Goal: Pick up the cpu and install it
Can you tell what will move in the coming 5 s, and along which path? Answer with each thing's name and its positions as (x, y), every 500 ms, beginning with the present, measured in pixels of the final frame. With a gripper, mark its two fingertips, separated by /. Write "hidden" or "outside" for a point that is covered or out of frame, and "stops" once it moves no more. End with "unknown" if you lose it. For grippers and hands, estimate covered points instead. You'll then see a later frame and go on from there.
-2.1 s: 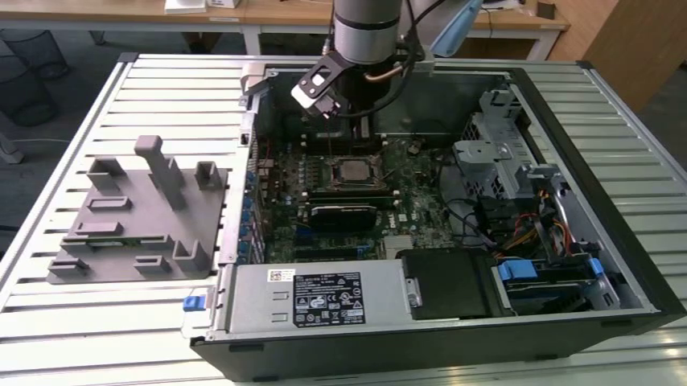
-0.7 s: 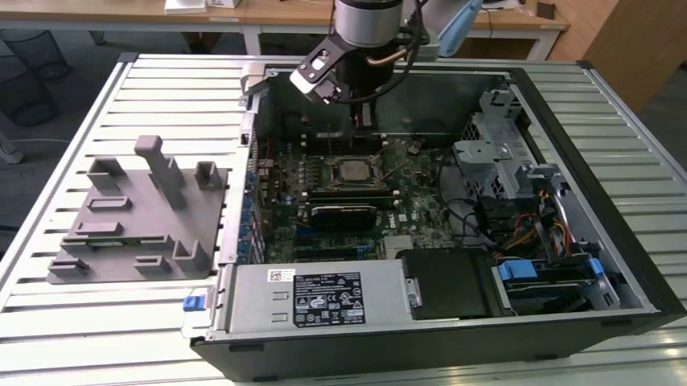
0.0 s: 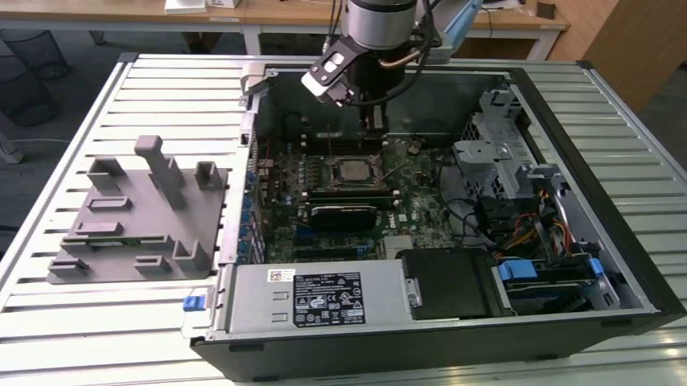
gripper: (365, 152)/(365, 151) (370, 150)/(370, 149) (374, 148)/(374, 147) (382, 148)/(382, 147) (385, 148)/(385, 148) (386, 148)/(386, 147) (388, 148)/(388, 148) (391, 149)/(391, 148) (393, 148)/(393, 148) stops

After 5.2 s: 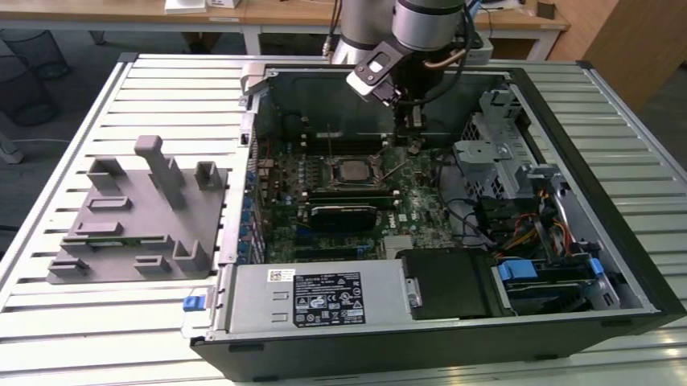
gripper: (398, 149)/(398, 148) (400, 149)/(400, 148) (403, 149)/(403, 148) (406, 149)/(406, 148) (409, 149)/(409, 148) stops

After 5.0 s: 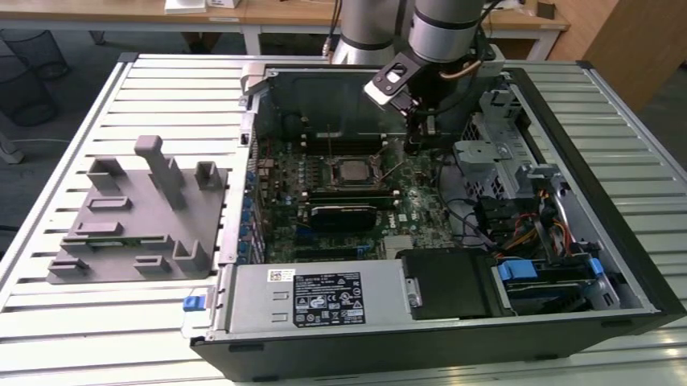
metal CPU socket lever: (392, 172) (391, 171) (391, 170) (388, 169) (386, 167) (384, 166) (382, 164) (380, 164) (378, 163) stops
gripper: (409, 154)/(409, 154) (409, 154)/(409, 154) (408, 155)/(408, 154) (407, 155)/(406, 154) (403, 155)/(402, 154) (397, 155)/(397, 154) (391, 155)/(391, 155) (389, 156)/(389, 155) (386, 156)/(386, 156) (384, 157)/(384, 157) (381, 158)/(381, 157)

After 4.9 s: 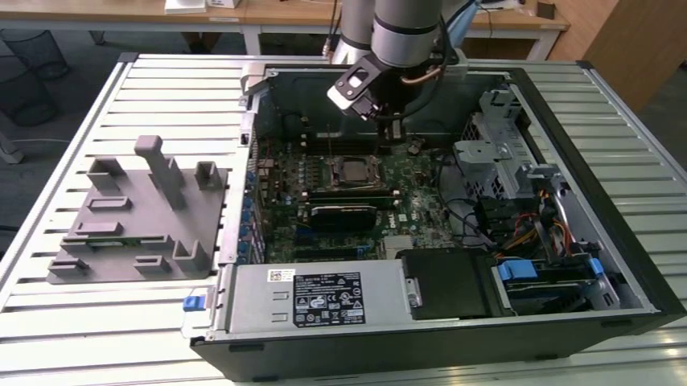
metal CPU socket lever: (375, 163) (372, 163) (370, 164) (368, 164) (364, 165) (362, 167) (361, 169) (359, 171) (359, 173) stops
gripper: (381, 158)/(381, 157) (377, 159)/(377, 158) (370, 160)/(370, 160) (365, 161)/(365, 161) (358, 162)/(358, 161) (355, 164)/(355, 163) (350, 165)/(350, 165) (347, 168)/(347, 167) (345, 169)/(345, 169) stops

